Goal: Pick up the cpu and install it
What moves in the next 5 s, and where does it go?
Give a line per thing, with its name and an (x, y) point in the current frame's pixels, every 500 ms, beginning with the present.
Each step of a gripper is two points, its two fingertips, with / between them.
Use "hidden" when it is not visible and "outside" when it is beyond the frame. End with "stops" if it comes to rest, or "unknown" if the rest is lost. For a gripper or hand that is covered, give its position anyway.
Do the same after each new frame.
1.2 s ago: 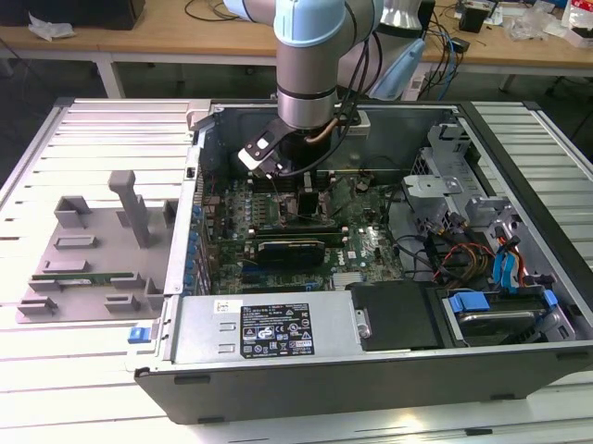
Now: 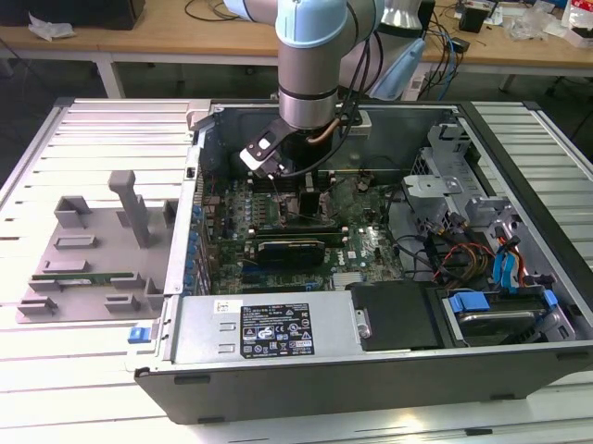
gripper: (306, 220)/(303, 199) (306, 220)/(303, 196) (307, 216)/(303, 191) (306, 213)/(304, 195) (305, 206)/(305, 203) stops

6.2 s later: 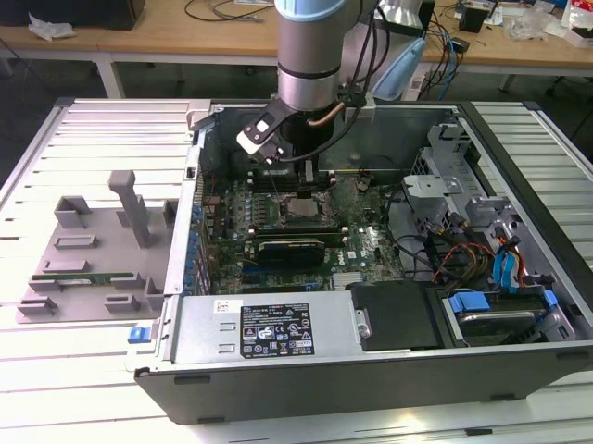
gripper: (304, 198)/(304, 198) (305, 194)/(305, 194) (305, 194)/(305, 193) (305, 193)/(305, 193) (305, 193)/(305, 193) (305, 190)/(305, 190) (306, 181)/(306, 181) (308, 177)/(308, 177) (319, 177)/(319, 177) (329, 177)/(329, 177) (338, 177)/(338, 176)

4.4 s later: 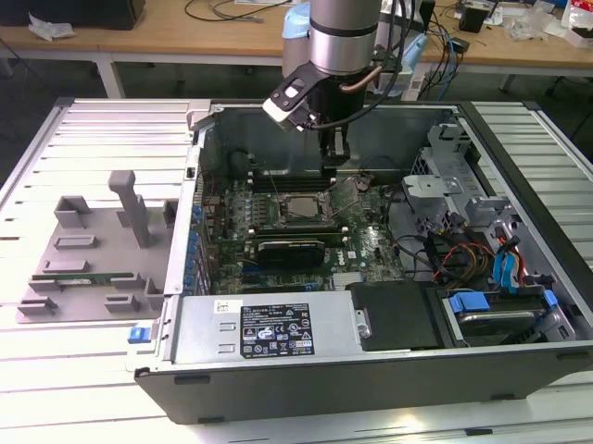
gripper: (327, 177)/(327, 177) (336, 177)/(336, 176) (345, 177)/(345, 176) (351, 176)/(351, 176) (355, 176)/(355, 176) (361, 176)/(361, 176) (373, 177)/(373, 177) (373, 179)/(373, 178) (372, 183)/(372, 183) (369, 190)/(369, 190) (368, 192)/(368, 192)

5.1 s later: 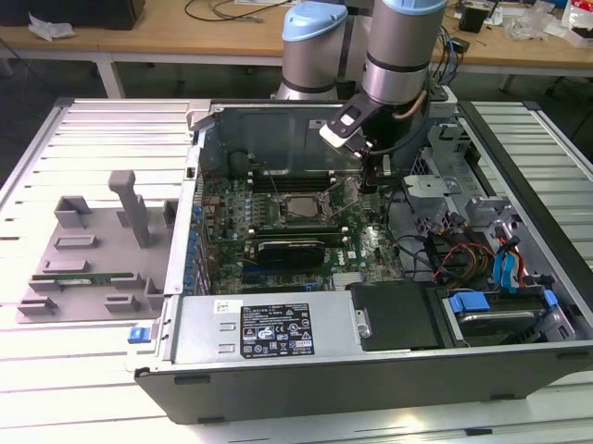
metal CPU socket load plate: (341, 196) (336, 196) (330, 196) (325, 195) (319, 197) (313, 200) (307, 203) stops
gripper: (367, 192)/(367, 192) (360, 192)/(360, 192) (353, 192)/(353, 192) (336, 192)/(336, 192) (324, 192)/(324, 192) (314, 192)/(314, 192) (312, 195)/(312, 195) stops

